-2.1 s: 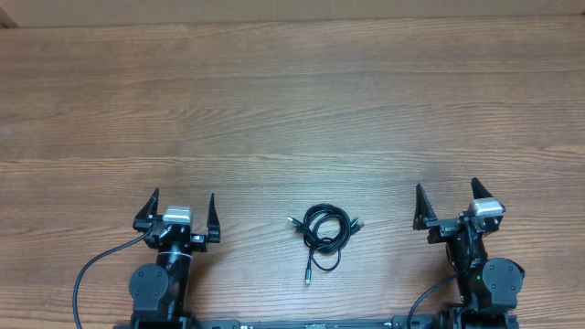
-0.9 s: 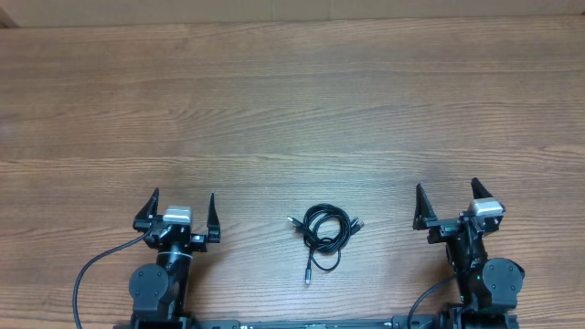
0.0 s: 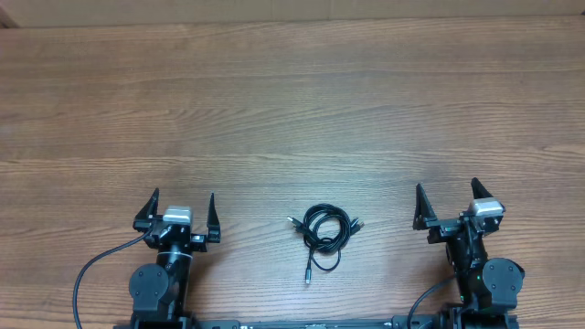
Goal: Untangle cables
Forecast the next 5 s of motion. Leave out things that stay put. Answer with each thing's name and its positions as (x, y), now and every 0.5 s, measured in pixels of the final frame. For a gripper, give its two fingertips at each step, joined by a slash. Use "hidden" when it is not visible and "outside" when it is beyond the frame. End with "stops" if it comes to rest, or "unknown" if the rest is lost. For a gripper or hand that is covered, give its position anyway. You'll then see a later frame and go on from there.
robot's left gripper: (161, 190)/(211, 195) (161, 190)/(211, 195) (160, 190)/(211, 195) (163, 193)/(212, 196) (160, 197)/(210, 201) (159, 202)/(210, 205) (155, 204)/(206, 205) (160, 206)/(211, 209) (162, 204)/(212, 206) (179, 195)/(227, 206) (218, 194)/(259, 210)

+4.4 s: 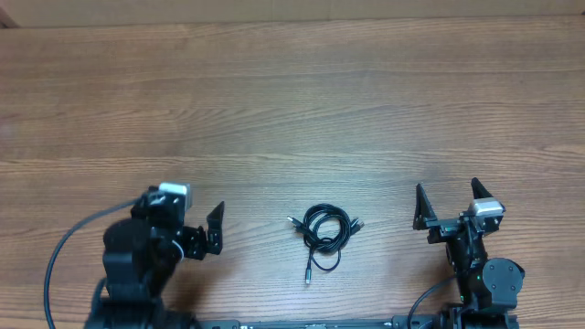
robot's left gripper: (173, 195)/(222, 205) (206, 194)/(248, 208) (248, 193)/(285, 217) (259, 184)/(293, 208) (289, 185)/(319, 214) (295, 178)/(323, 209) (307, 188)/(331, 222) (306, 194)/(329, 227) (305, 201)/(325, 229) (302, 195)/(320, 222) (293, 186)/(316, 212)

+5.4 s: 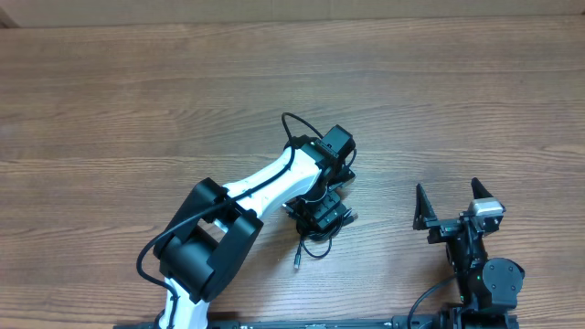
black cable bundle: (319, 222) (319, 222) (319, 222) (321, 222) (323, 220) (325, 215) (320, 196) (306, 171) (304, 168) (303, 171) (301, 178)
robot's left gripper: (303, 195)/(328, 222) (304, 194)/(328, 220) (305, 191)/(331, 219) (304, 190)/(330, 218) (316, 203)/(317, 204) (312, 207)/(313, 208) (315, 183)/(315, 183) (290, 156)/(290, 157) (287, 155)/(288, 155) (286, 157)/(286, 158) (281, 170)/(281, 170)

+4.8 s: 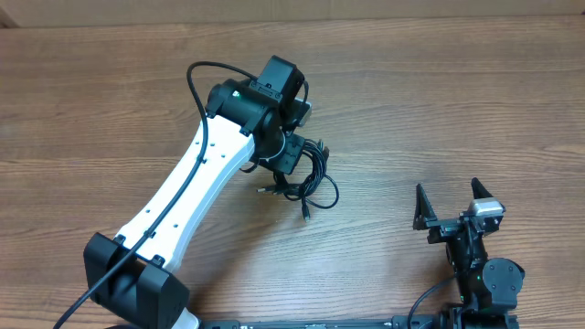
black cable bundle: (302, 175) (299, 184) (299, 184) (289, 175) (306, 178) (313, 165) (323, 161) (354, 163) (368, 159) (373, 173) (377, 177)
robot's left gripper: (284, 162)/(284, 162) (281, 171)/(281, 171) (281, 171)/(282, 172) (274, 162)/(274, 162) (304, 161)/(304, 161) (297, 142)/(297, 142) (318, 146)/(318, 146) (334, 142)/(334, 142) (362, 132)/(363, 132) (361, 149)/(361, 149) (375, 161)/(375, 161)
robot's right gripper: (421, 186)/(471, 180) (421, 186)/(471, 180) (421, 186)/(471, 180) (425, 183)/(475, 178) (409, 191)/(454, 178) (411, 206)/(455, 192) (386, 206)/(416, 182) (385, 204)/(399, 194) (389, 202)/(396, 197) (391, 199)/(397, 194) (393, 197)/(396, 195)

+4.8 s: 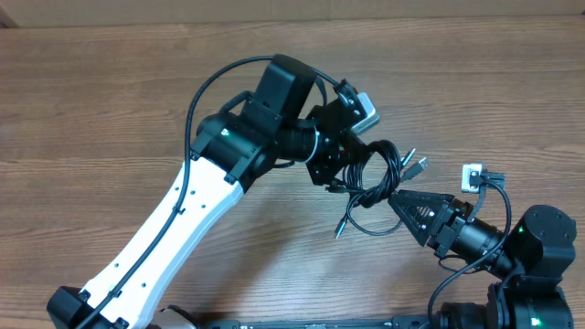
black cable bundle: (375, 179) (380, 174) (385, 169) (389, 164) (391, 163) (392, 163) (392, 164) (391, 165) (391, 166) (391, 167) (385, 163)
robot's left gripper: (368, 155)/(368, 155) (375, 152)/(375, 152) (377, 142)/(378, 143) (376, 142)/(377, 142) (376, 141)/(376, 142) (375, 142)/(375, 142) (374, 143)/(374, 144) (374, 144)/(374, 145) (373, 146)/(373, 146) (371, 147)/(371, 147) (365, 141)/(365, 141)
robot's right gripper: (391, 198)/(398, 194) (395, 195)/(395, 195) (399, 190)/(399, 190) (406, 184)/(406, 184) (413, 181)/(413, 181) (420, 180)/(420, 180) (423, 184)/(423, 184) (427, 186)/(427, 186) (433, 186)/(433, 186) (432, 197)/(432, 197) (422, 193)/(422, 210)

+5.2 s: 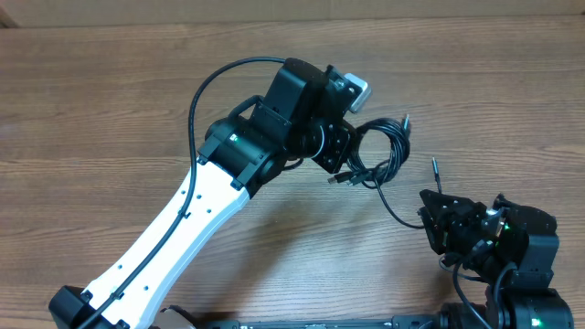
black cable bundle: (382, 159) (380, 166) (378, 173) (382, 168) (392, 153) (402, 140) (414, 136) (417, 140) (408, 149) (407, 162) (407, 172)
robot's left gripper: (357, 136)/(357, 136) (335, 122)/(335, 122) (365, 150)/(365, 150) (357, 143)/(357, 143) (357, 123)/(357, 123) (384, 120)/(385, 120) (395, 116)/(395, 116) (397, 118)/(397, 118) (382, 130)/(382, 130) (391, 154)/(392, 154) (384, 153)/(385, 154)
robot's right gripper: (422, 195)/(421, 208) (420, 183)/(422, 206) (409, 179)/(425, 192) (405, 182)/(422, 191) (394, 192)/(412, 193) (383, 212)/(401, 196) (386, 210)/(397, 199) (392, 204)/(392, 204) (396, 192)/(396, 192) (403, 185)/(403, 185) (403, 178)/(413, 184)

